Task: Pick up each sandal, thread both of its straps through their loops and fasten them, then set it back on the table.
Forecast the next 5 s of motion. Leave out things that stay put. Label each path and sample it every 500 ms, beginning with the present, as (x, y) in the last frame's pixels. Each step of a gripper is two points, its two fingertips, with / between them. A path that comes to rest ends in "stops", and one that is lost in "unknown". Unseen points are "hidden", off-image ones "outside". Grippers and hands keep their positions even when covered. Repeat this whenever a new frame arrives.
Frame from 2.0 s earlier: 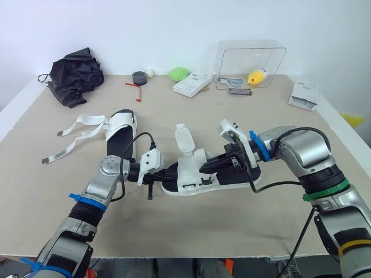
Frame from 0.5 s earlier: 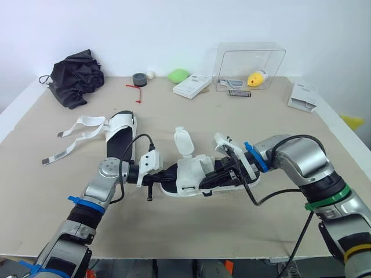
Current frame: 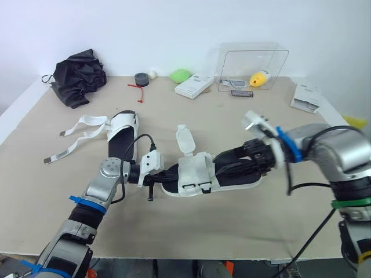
right gripper: (216, 175)/(214, 162) (208, 203)/(213, 190) (205, 199)/(208, 190) (202, 195)/(203, 190) (205, 209)/(205, 205) (202, 197)/(201, 192) (189, 146)/(190, 144) (189, 139)/(190, 136) (190, 140)/(191, 138) (196, 137)/(198, 138) (208, 112)/(215, 118)

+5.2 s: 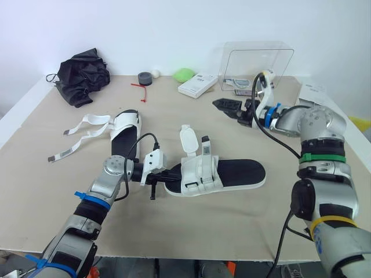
right gripper: (212, 103)/(222, 110) (192, 109)/(201, 114) (172, 115)/(180, 119) (160, 114)/(166, 116) (163, 109)/(166, 111) (172, 123)/(173, 122) (176, 175)/(176, 171) (191, 193)/(181, 166) (199, 212)/(200, 191) (190, 213)/(196, 203) (177, 204)/(180, 202)

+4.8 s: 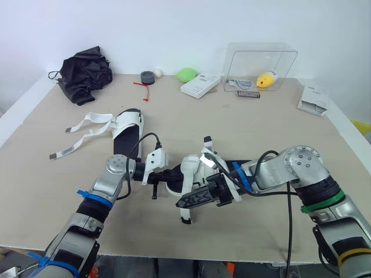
right gripper: (176, 205)/(181, 202) (178, 200)/(180, 198) (181, 180)/(183, 178) (186, 165)/(187, 164) (187, 160)/(188, 159) (189, 167)/(191, 166) (191, 169)/(193, 167) (191, 172)/(193, 170) (189, 176)/(191, 173) (190, 188)/(191, 182) (194, 201)/(196, 180)

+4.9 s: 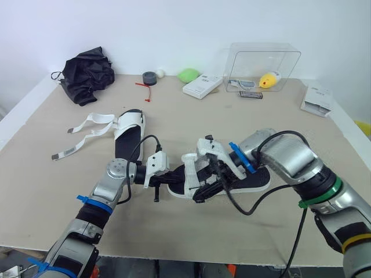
white and black strap sandal: (217, 175) (217, 175) (217, 175) (217, 176) (218, 176) (220, 178) (219, 178) (219, 178) (220, 178) (224, 177) (227, 175)
left gripper: (192, 180)/(192, 177) (192, 179)/(192, 176) (193, 179)/(193, 176) (193, 178)/(193, 175) (193, 178)/(193, 175) (194, 178)/(194, 175) (194, 178)/(194, 175) (194, 178)/(194, 175) (195, 179)/(195, 176) (194, 166)/(194, 163) (180, 162)/(179, 160)
right gripper: (192, 199)/(194, 178) (202, 210)/(204, 188) (198, 212)/(204, 192) (188, 211)/(194, 197) (188, 202)/(188, 198) (174, 171)/(175, 168) (179, 164)/(181, 161) (185, 152)/(187, 152) (206, 144)/(211, 141) (236, 173)/(241, 157) (238, 191)/(242, 174)

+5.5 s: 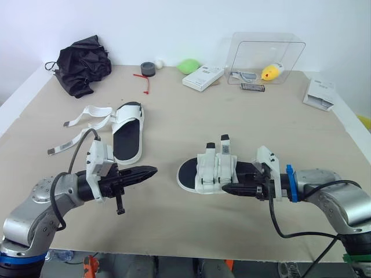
white and black strap sandal: (228, 174) (264, 149) (282, 142) (279, 141) (277, 141) (280, 141) stops
white and black strap sandal: (126, 132) (127, 131) (123, 131) (121, 131) (120, 131) (122, 130) (123, 130) (123, 129) (141, 133) (165, 156) (180, 168)
left gripper: (158, 170)/(157, 168) (169, 168)/(168, 166) (177, 152)/(176, 150) (157, 141)/(151, 133) (140, 131)/(130, 118) (139, 121)/(126, 114) (137, 112)/(124, 109) (135, 109)/(127, 107) (153, 126)/(149, 123) (175, 165)/(173, 159) (189, 182)/(186, 176)
right gripper: (222, 188)/(226, 181) (254, 148)/(259, 142) (268, 133)/(273, 130) (242, 147)/(248, 136) (220, 157)/(226, 141) (211, 154)/(218, 139) (202, 147)/(212, 132) (199, 142)/(210, 127) (207, 143)/(218, 128) (221, 150)/(226, 143) (224, 160)/(226, 158)

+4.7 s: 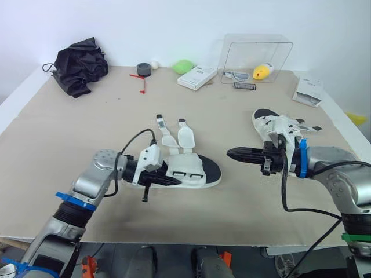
white and black strap sandal: (281, 141) (281, 141) (280, 141) (278, 141) (273, 143) (270, 144) (267, 143) (269, 143) (271, 143) stops
white and black strap sandal: (173, 170) (184, 167) (183, 168) (180, 170) (177, 171) (175, 171) stops
left gripper: (181, 183)/(180, 177) (194, 181)/(191, 175) (190, 182)/(188, 176) (187, 182)/(185, 176) (186, 187)/(183, 173) (183, 181)/(178, 165) (174, 154)/(167, 155) (172, 133)/(163, 144) (173, 127)/(165, 137) (172, 127)/(169, 131) (186, 113)/(184, 115)
right gripper: (227, 153)/(228, 151) (223, 165)/(224, 163) (210, 170)/(211, 167) (201, 173)/(201, 170) (196, 173)/(197, 170) (194, 173)/(194, 170) (191, 174)/(192, 171) (192, 174)/(192, 171) (193, 175)/(194, 172) stops

